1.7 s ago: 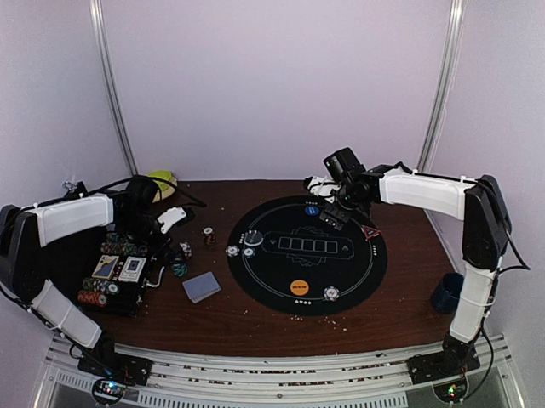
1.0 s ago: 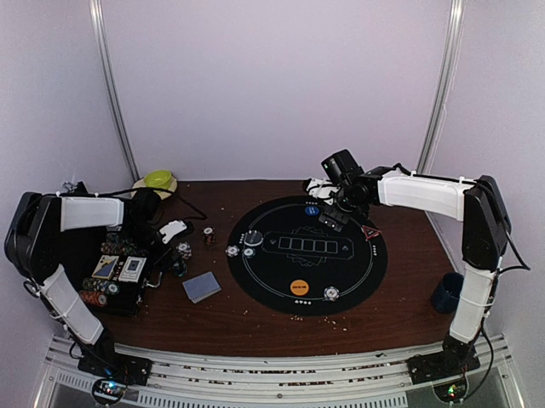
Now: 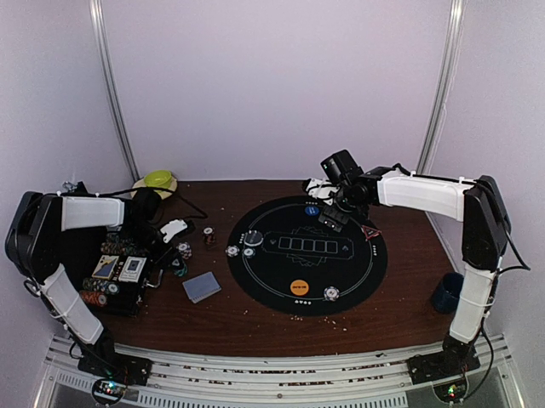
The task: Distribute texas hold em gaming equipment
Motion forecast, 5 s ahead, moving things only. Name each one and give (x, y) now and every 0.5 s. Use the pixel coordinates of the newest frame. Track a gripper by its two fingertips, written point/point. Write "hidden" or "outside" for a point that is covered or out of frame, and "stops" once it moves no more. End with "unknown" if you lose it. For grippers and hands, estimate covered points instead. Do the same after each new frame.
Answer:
green poker chips: (179, 265) (179, 265) (177, 262) (184, 251) (247, 248) (293, 271) (316, 292) (317, 298) stops
left gripper: (174, 270)/(184, 263) (174, 270)/(183, 263) (173, 268)/(183, 261) (181, 257)/(191, 250) (243, 253)/(253, 246) (289, 276)/(299, 268) (312, 297)/(322, 289) (312, 303)/(321, 294) (312, 305)/(323, 296) (303, 289)/(316, 278) (277, 251)/(288, 242)
right gripper: (318, 220)/(338, 232) (318, 220)/(338, 232) (318, 220)/(338, 232) (320, 218)/(339, 230) (350, 202)/(367, 215) (359, 194)/(375, 208) (360, 192)/(376, 207) (358, 193)/(375, 207) (356, 194)/(372, 209) (354, 195)/(371, 210) (351, 197)/(368, 212)

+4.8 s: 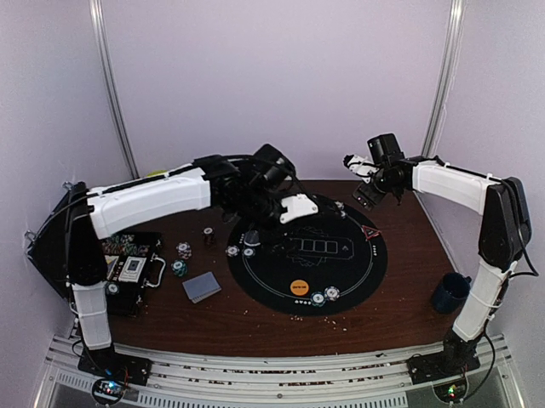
red and black poker chips: (209, 232) (209, 232) (209, 232) (209, 232) (209, 232) (209, 232) (209, 232) (208, 229) (237, 229) (290, 230) (292, 254)
left gripper: (287, 253)/(298, 244) (256, 247)/(267, 239) (225, 242)/(237, 234) (205, 238)/(217, 231) (205, 237)/(216, 231) (204, 236)/(215, 231) (204, 236)/(214, 231) (204, 233)/(214, 228) (233, 233)/(243, 227) (286, 235)/(296, 228) (287, 258)/(297, 252)
right gripper: (353, 196)/(370, 211) (347, 199)/(364, 214) (342, 202)/(359, 217) (338, 204)/(355, 220) (337, 206)/(354, 220) (336, 207)/(353, 221) (336, 207)/(353, 222) (336, 207)/(353, 222) (340, 205)/(357, 220) (348, 202)/(365, 216) (347, 201)/(364, 216)

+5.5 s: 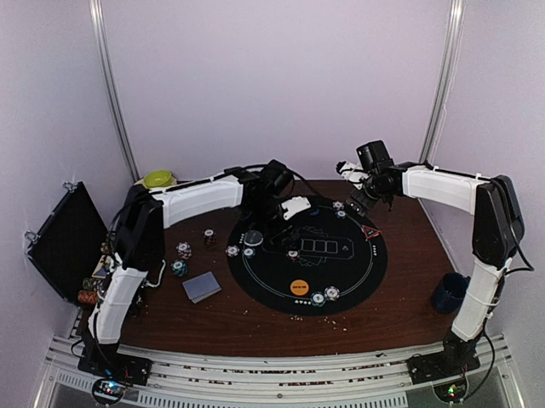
red and black poker chips: (293, 255) (293, 255) (293, 255) (293, 255) (293, 255) (293, 255) (293, 255) (296, 251) (301, 246) (309, 236) (318, 225)
left gripper: (287, 244)/(299, 235) (211, 212)/(227, 203) (177, 236)/(191, 226) (175, 232)/(189, 220) stops
right gripper: (345, 202)/(362, 217) (309, 215)/(326, 229) (292, 234)/(309, 246) (288, 249)/(305, 261) (286, 254)/(301, 264) (287, 254)/(299, 262) (288, 254)/(298, 260) (291, 251)/(300, 257) (296, 245)/(306, 251) (304, 235)/(314, 241) (314, 225)/(322, 230)

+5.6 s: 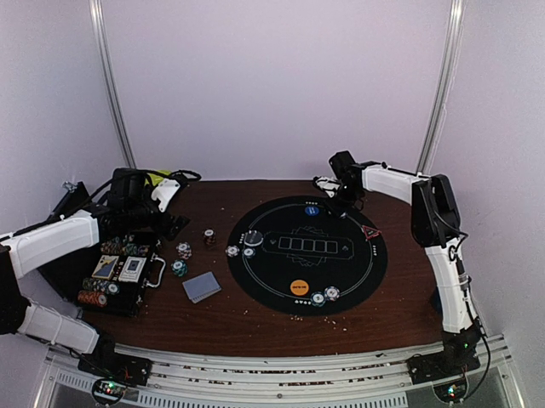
right gripper: (324, 212)/(333, 217) (326, 211)/(334, 217) (325, 211)/(333, 216) (324, 212)/(332, 217) (323, 212)/(332, 217) (322, 212)/(333, 219) (321, 212)/(333, 219) (321, 212)/(333, 219) (321, 206)/(333, 214) (321, 198)/(332, 207) (320, 190)/(332, 200)

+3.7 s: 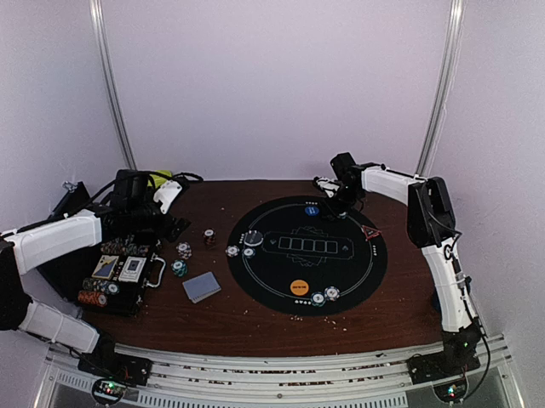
left gripper: (175, 234)/(191, 222) (177, 235)/(192, 223) (178, 236)/(192, 224) (179, 237)/(193, 225) (194, 234)/(207, 224) (203, 241)/(216, 234) stops
right gripper: (321, 212)/(333, 219) (321, 204)/(333, 212) (320, 196)/(332, 205) (320, 188)/(332, 198) (335, 193)/(348, 205) (330, 215)/(346, 228) (323, 221)/(341, 235) stops

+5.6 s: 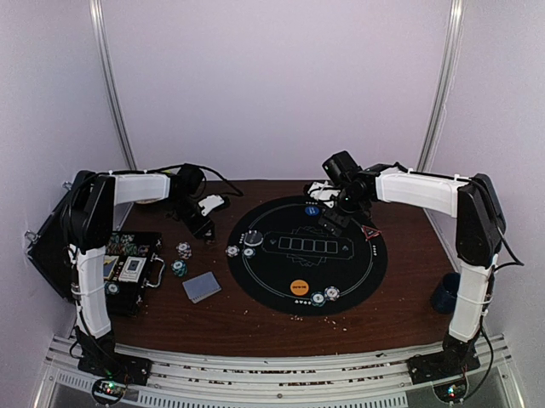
red and black poker chips: (209, 235) (207, 230) (209, 231) (236, 261) stops
left gripper: (204, 239)/(214, 233) (203, 235)/(213, 230) (205, 236)/(215, 230) (232, 267)/(242, 260) (232, 269)/(243, 261) (232, 269)/(243, 261) (231, 269)/(244, 260) (231, 269)/(244, 260) (204, 236)/(218, 227) (201, 239)/(214, 232) (203, 242)/(215, 235)

